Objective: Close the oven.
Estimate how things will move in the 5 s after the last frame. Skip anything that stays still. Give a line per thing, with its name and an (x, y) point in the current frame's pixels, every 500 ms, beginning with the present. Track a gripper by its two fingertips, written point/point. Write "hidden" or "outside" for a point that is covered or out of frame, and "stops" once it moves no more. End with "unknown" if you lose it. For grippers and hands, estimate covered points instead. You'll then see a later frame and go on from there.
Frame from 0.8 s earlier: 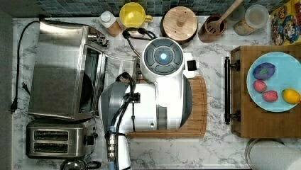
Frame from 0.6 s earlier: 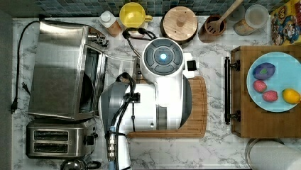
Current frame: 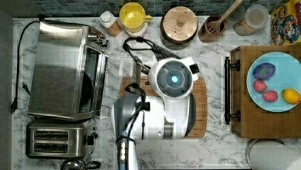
gripper: (163, 79)/(159, 76) (160, 90)/(156, 89) (156, 98)/(153, 97) (153, 95)/(150, 94) (151, 98)/(148, 98) (149, 98)/(147, 98) (146, 97)/(144, 96) (146, 96)/(143, 95) (142, 94)/(140, 94) (141, 92)/(139, 92) (140, 92)/(137, 92)

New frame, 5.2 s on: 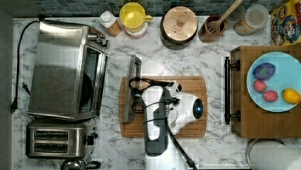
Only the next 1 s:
gripper: (140, 92)/(137, 92) (139, 91)/(135, 91) (126, 89)/(122, 89)

